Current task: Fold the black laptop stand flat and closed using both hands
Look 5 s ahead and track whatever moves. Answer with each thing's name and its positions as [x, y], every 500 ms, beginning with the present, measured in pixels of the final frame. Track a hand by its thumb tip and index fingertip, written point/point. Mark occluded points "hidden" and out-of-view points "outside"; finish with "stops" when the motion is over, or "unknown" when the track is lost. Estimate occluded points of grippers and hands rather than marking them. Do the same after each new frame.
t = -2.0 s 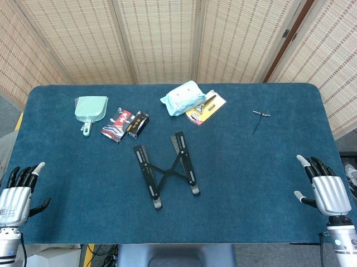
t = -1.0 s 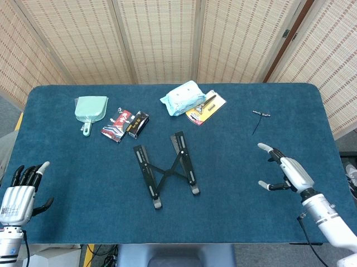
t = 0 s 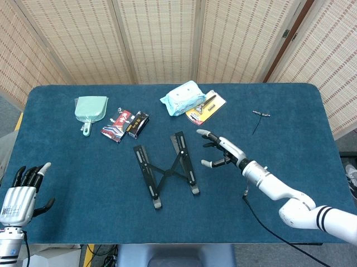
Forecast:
black folding laptop stand: [167, 170] [167, 170] [167, 170] [166, 173] [167, 176] [168, 176] stops
left five-fingered robot hand: [54, 199]/[50, 163] [54, 200]/[51, 164] [54, 200]/[51, 164] [55, 200]/[51, 165] [59, 200]/[57, 165] [58, 201]/[56, 165] [58, 201]/[57, 166] [59, 201]/[58, 166] [71, 200]/[75, 165] [91, 202]/[102, 171] [111, 210]/[129, 182]
right five-fingered robot hand: [201, 161]/[197, 131] [189, 158]/[184, 129] [182, 159]/[177, 130] [186, 165]/[179, 134] [199, 180]/[189, 147] [198, 184]/[188, 151] [197, 188]/[187, 154] [197, 190]/[187, 157] [199, 189]/[189, 155] [205, 182]/[197, 145] [213, 175]/[206, 136]

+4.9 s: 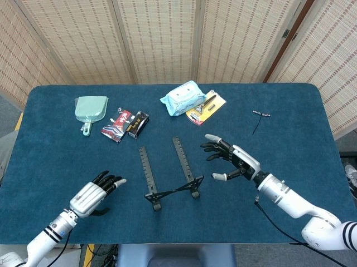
left five-fingered robot hand: [109, 209]/[126, 180] [120, 216]/[138, 188] [134, 221]/[152, 194] [133, 219]/[154, 192] [108, 198]/[120, 165] [96, 196]/[105, 162] [99, 198]/[109, 165] [97, 199]/[107, 165] [94, 192]/[104, 158] [102, 184]/[114, 152] [114, 177]/[126, 146]
right five-fingered robot hand: [213, 175]/[205, 136] [214, 176]/[207, 138] [218, 177]/[212, 139] [217, 178]/[211, 140] [208, 177]/[202, 140] [199, 175]/[192, 141] [209, 179]/[202, 144] [201, 182]/[193, 147] [196, 170]/[190, 134] [201, 169]/[189, 133] [210, 181]/[188, 151]

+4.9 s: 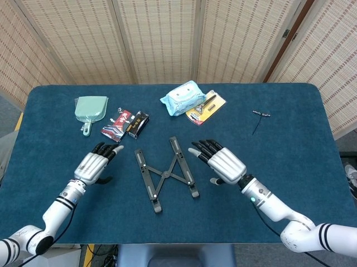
black folding laptop stand: [167, 174] [167, 174] [167, 174] [167, 174] [167, 174] [166, 174] [164, 174] [161, 174] [159, 173] stops
left five-fingered robot hand: [112, 177]/[123, 146] [126, 177]/[137, 146] [132, 176]/[142, 146] [135, 176]/[145, 146] [137, 176]/[146, 146] [139, 177]/[148, 147] [142, 179]/[151, 148] [144, 181]/[153, 150] [146, 184]/[156, 154] [147, 187]/[158, 156] [136, 182]/[146, 150]
right five-fingered robot hand: [211, 180]/[189, 149] [208, 184]/[184, 159] [206, 183]/[183, 157] [203, 182]/[180, 158] [196, 183]/[175, 159] [191, 185]/[171, 160] [186, 185]/[167, 161] [182, 186]/[163, 160] [179, 185]/[159, 160] [175, 185]/[154, 159] [180, 184]/[155, 161]

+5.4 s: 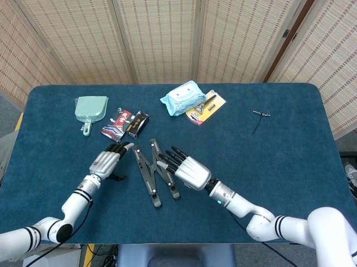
black folding laptop stand: [156, 172] [156, 172] [156, 172] [154, 173] [151, 173] [150, 173] [149, 173] [148, 174] [151, 173] stops
left five-fingered robot hand: [126, 176]/[134, 144] [109, 173]/[112, 140] [102, 173]/[104, 140] [101, 173]/[101, 140] [100, 174]/[101, 140] [101, 174]/[102, 141] [102, 175]/[103, 141] [102, 176]/[104, 142] [104, 176]/[105, 143] [102, 175]/[104, 141] [99, 172]/[100, 137]
right five-fingered robot hand: [185, 184]/[157, 162] [177, 182]/[157, 172] [163, 184]/[147, 178] [155, 185]/[139, 181] [153, 184]/[136, 181] [152, 184]/[135, 181] [150, 183]/[133, 180] [150, 183]/[132, 180] [152, 182]/[134, 179] [168, 175]/[147, 165] [194, 163]/[168, 145]

